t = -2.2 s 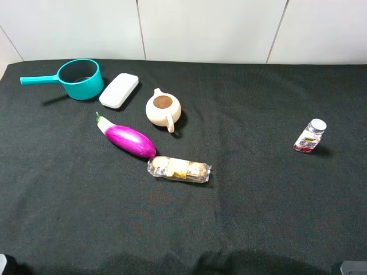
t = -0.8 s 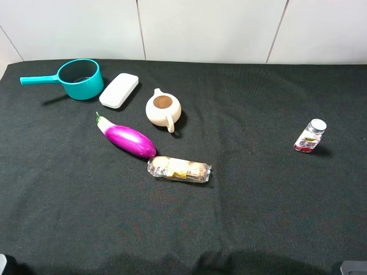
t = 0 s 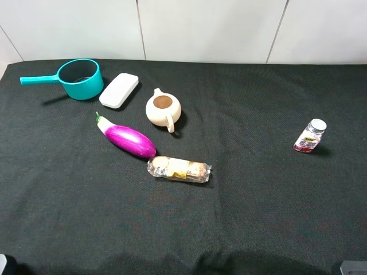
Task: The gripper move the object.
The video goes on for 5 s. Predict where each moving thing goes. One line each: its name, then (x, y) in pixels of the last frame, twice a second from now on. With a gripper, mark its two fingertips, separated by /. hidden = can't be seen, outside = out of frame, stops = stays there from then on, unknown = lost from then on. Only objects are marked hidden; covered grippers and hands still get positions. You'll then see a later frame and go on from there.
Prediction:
black robot gripper: outside outside outside outside outside (277, 71)/(323, 49) (230, 98)/(267, 64) (203, 133)/(230, 93) (177, 155)/(198, 114) (169, 167)/(187, 127) (165, 176)/(182, 138)

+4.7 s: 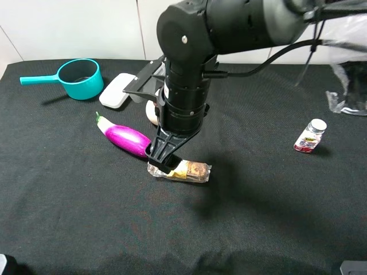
black robot gripper: (167, 172)/(185, 133) (164, 180)/(180, 142) (161, 185)/(177, 147) (168, 181)/(182, 144) (168, 183)/(182, 147) (169, 186)/(182, 150) (170, 189)/(183, 153) (170, 190)/(183, 154) (171, 187)/(182, 156) (173, 180)/(180, 161) (174, 177)/(179, 163)

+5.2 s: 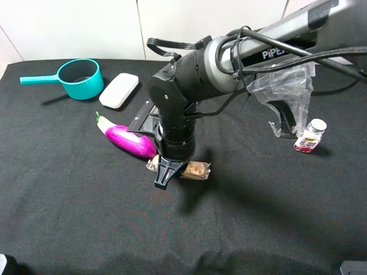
plastic-wrapped snack pack: (178, 168) (179, 167) (184, 150) (205, 124) (235, 98) (267, 78) (304, 72) (310, 70) (303, 81) (299, 90) (294, 98)
purple eggplant: (127, 138) (127, 138) (124, 132) (125, 129) stops
black robot gripper: (174, 176)/(178, 163) (175, 175)/(179, 162) (180, 159)/(186, 146) (199, 131)/(207, 119) (228, 105)/(238, 93) (260, 85)/(271, 74) (296, 78)/(309, 69) (301, 77)/(314, 67) (295, 87)/(308, 78) (291, 96)/(304, 87) (287, 103)/(300, 94)

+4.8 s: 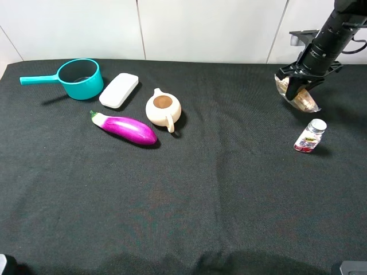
plastic-wrapped snack pack: (296, 94) (291, 103) (291, 104) (290, 104) (290, 105) (289, 106) stops
black robot gripper: (288, 100)/(301, 91) (285, 109)/(298, 100) (284, 109)/(297, 100) (284, 110)/(297, 101) (284, 110)/(296, 101) (282, 111)/(297, 102) (277, 111)/(300, 103) (272, 110)/(302, 103) (272, 106)/(304, 100) (295, 83)/(334, 74) (336, 72)/(361, 63)

